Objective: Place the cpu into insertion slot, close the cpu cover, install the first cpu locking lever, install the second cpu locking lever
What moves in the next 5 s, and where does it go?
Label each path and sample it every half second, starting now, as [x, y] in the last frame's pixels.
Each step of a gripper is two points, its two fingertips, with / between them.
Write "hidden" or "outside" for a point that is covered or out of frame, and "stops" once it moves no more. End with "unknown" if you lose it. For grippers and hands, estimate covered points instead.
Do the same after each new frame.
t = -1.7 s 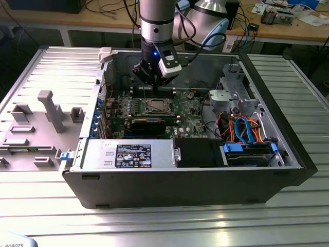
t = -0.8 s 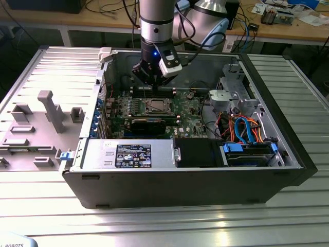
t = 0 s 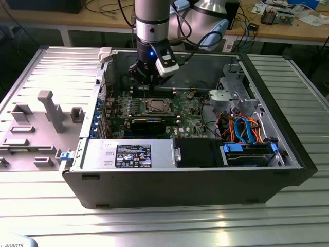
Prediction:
gripper: [152, 94]/[152, 94] [148, 94]/[148, 94] [145, 94]/[145, 94] [145, 94]/[145, 94] [144, 94]/[144, 94] [141, 94]/[141, 94] [139, 93]/[139, 93] [139, 90]/[139, 90] [140, 88]/[139, 88] stops

